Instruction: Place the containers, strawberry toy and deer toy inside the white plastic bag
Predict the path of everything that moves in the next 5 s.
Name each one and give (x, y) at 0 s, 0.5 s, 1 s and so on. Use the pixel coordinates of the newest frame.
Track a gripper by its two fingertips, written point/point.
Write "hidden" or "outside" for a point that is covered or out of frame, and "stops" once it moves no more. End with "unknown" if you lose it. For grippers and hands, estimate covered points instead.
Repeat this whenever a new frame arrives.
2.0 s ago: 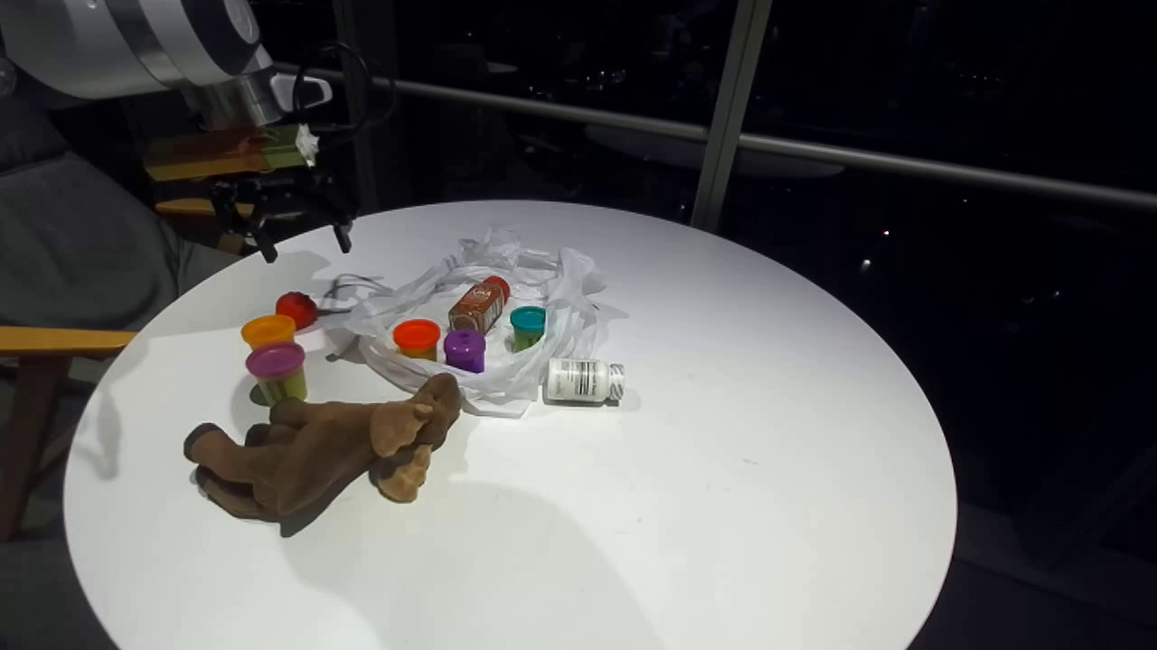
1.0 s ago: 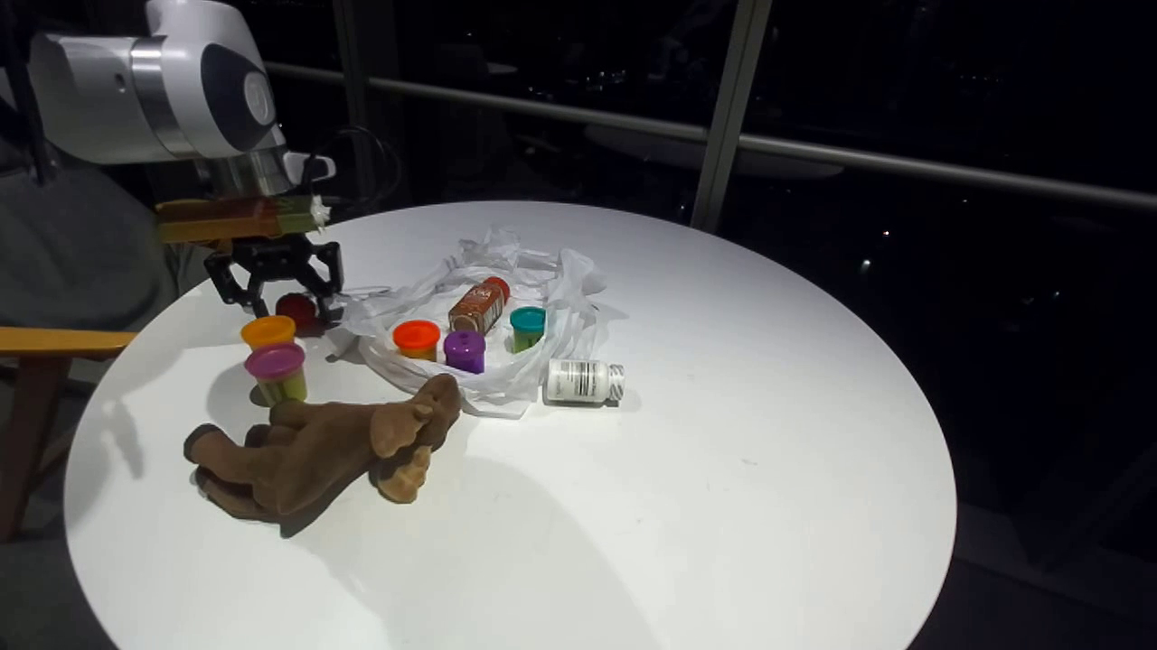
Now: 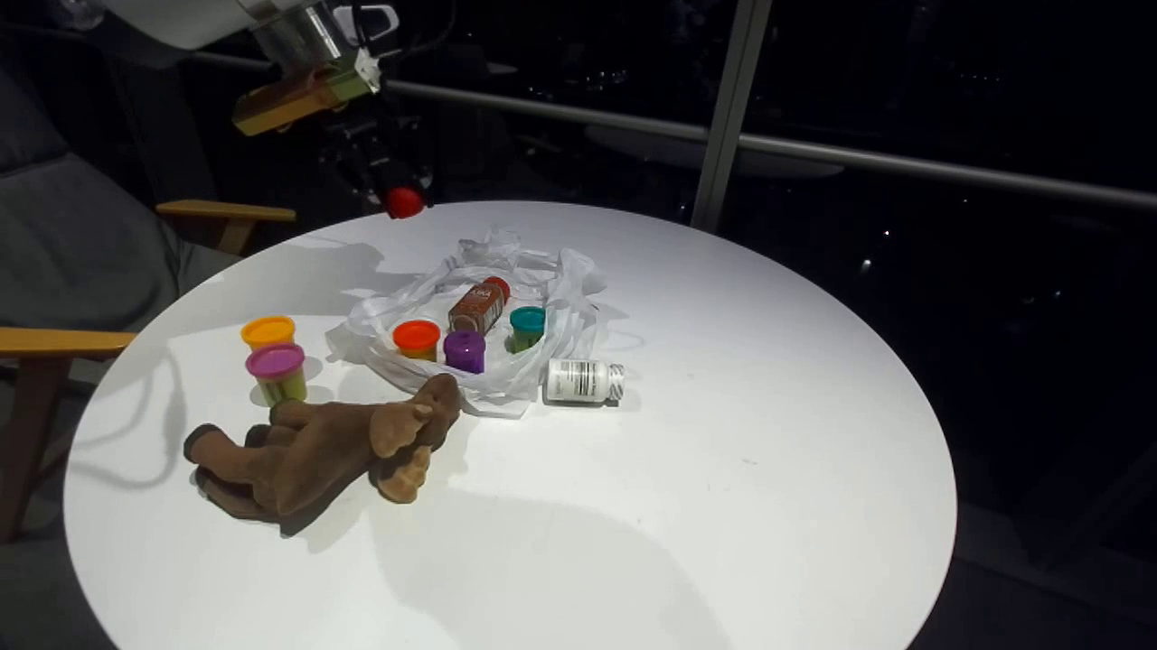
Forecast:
red strawberry toy: (403, 200) (476, 254) (524, 305) stops
yellow tub with orange-yellow lid: (271, 341) (271, 341) (271, 341) (271, 341) (271, 341) (271, 341) (271, 341) (271, 341) (294, 311) (364, 271) (466, 253)
spice bottle with red cap: (479, 305) (479, 306) (476, 308) (463, 305) (451, 302) stops
gripper: (430, 203)/(398, 213) (504, 265)/(474, 275) (541, 278)/(504, 288) (482, 237)/(432, 250) (401, 205)/(342, 220) (328, 278)/(250, 282) (318, 314)/(235, 317) (306, 340)/(229, 343) (310, 327)/(264, 330) (390, 229)/(352, 239) (485, 246)/(452, 255)

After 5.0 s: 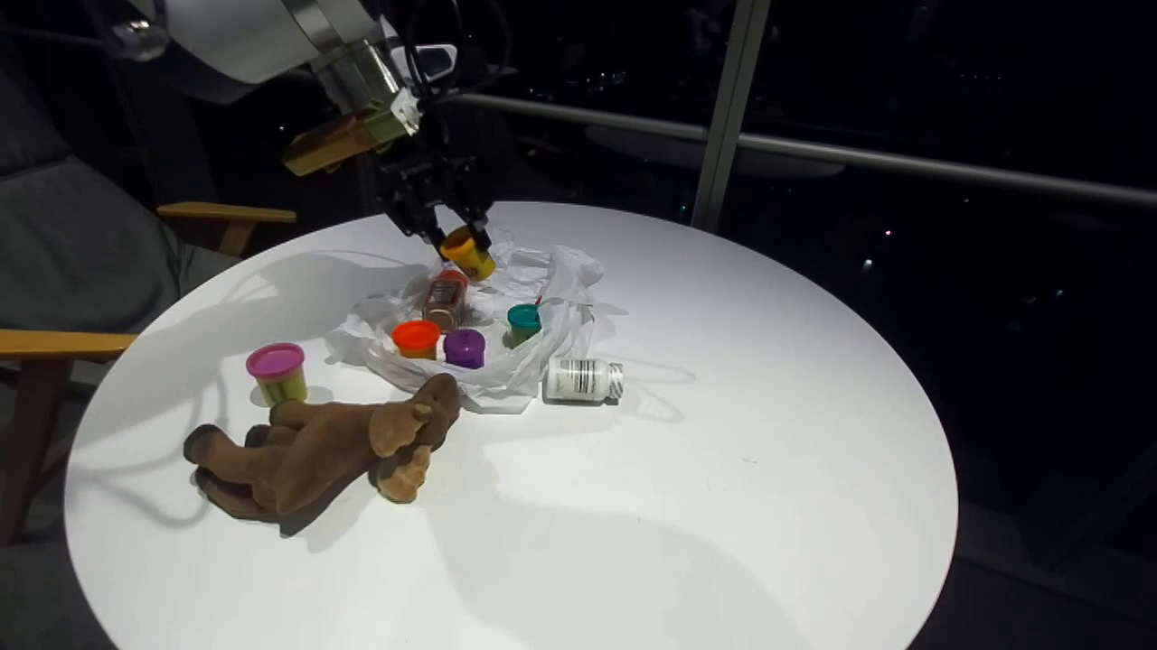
yellow tub with orange-yellow lid: (466, 253) (486, 298) (477, 329) stops
yellow tub with pink lid: (278, 374) (278, 374) (278, 374) (278, 374) (278, 374) (278, 374) (282, 375) (287, 372) (315, 282) (435, 198) (493, 267)
gripper: (485, 246)/(452, 255) (505, 297)/(473, 300) (509, 284)/(460, 288) (439, 192)/(390, 202) (316, 256)/(272, 252) (273, 345)/(225, 321) (277, 385)/(229, 360) (298, 387)/(272, 374) (321, 280)/(296, 277) (454, 200)/(429, 203) (509, 276)/(484, 275)

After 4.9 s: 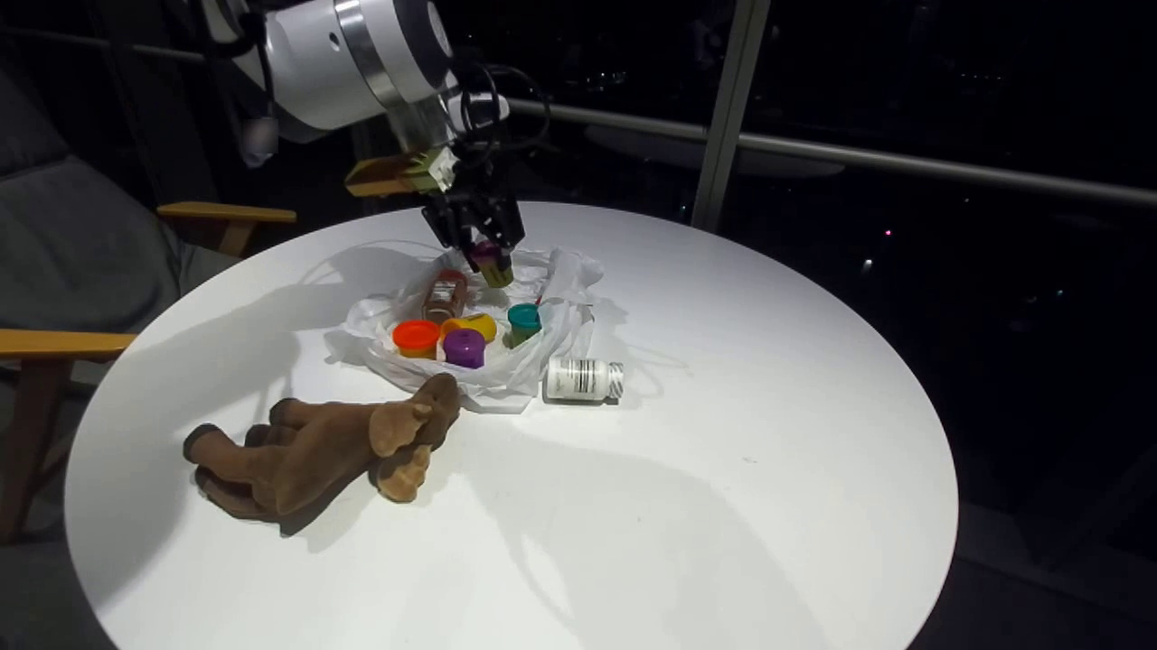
yellow tub with pink lid: (492, 264) (499, 286) (499, 287) (499, 287) (499, 287) (499, 287) (499, 287) hidden hidden hidden hidden
white pill bottle: (584, 381) (584, 381) (584, 381) (584, 381) (584, 381) (584, 381) (583, 380) (582, 379) (567, 366) (519, 323) (471, 281)
gripper: (507, 269)/(481, 269) (507, 261)/(462, 262) (475, 172)/(431, 182) (504, 167)/(470, 165) (565, 309)/(538, 262) (556, 390)/(539, 333) (571, 377)/(556, 323) (590, 410)/(577, 355) (578, 390)/(569, 359) (591, 307)/(573, 285) (488, 221)/(469, 219)

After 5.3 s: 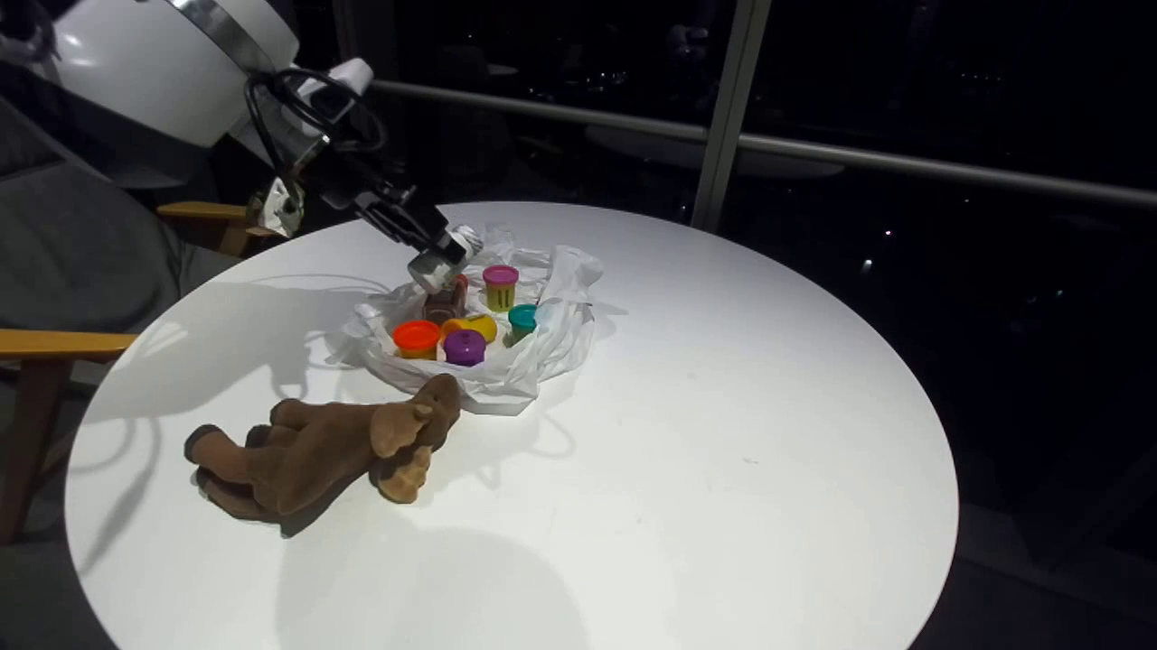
white pill bottle: (445, 258) (494, 271) (503, 275) (517, 290) (515, 302) stops
brown plush deer toy: (325, 453) (325, 453) (325, 453) (325, 453) (325, 453) (325, 453) (325, 453) (325, 453) (324, 422) (322, 374) (331, 331)
gripper: (458, 254)/(440, 254) (509, 268)/(492, 269) (515, 269)/(497, 268) (500, 255)/(468, 252) (474, 219)/(440, 218) (405, 214)/(359, 215) (326, 326)/(275, 304) (371, 409)/(319, 377) (369, 462)/(314, 423) (353, 444)/(328, 424) (340, 279)/(328, 277)

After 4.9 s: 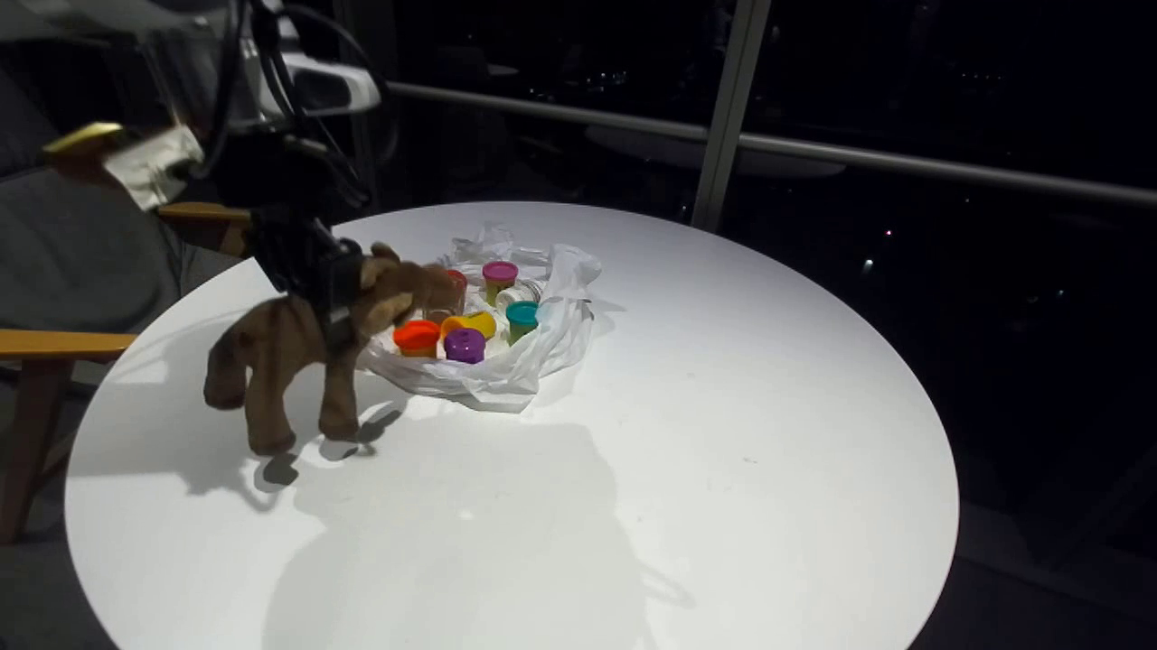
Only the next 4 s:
brown plush deer toy: (320, 339) (361, 306) (401, 273) (440, 243) (454, 260) (448, 276) stops
gripper: (341, 339)/(329, 335) (391, 162)/(379, 162) (448, 219)/(437, 217) (450, 245)/(439, 242) (469, 260)/(459, 257) (462, 274)/(425, 269) (474, 231)/(412, 239) (444, 197)/(381, 213) (320, 91)/(243, 113)

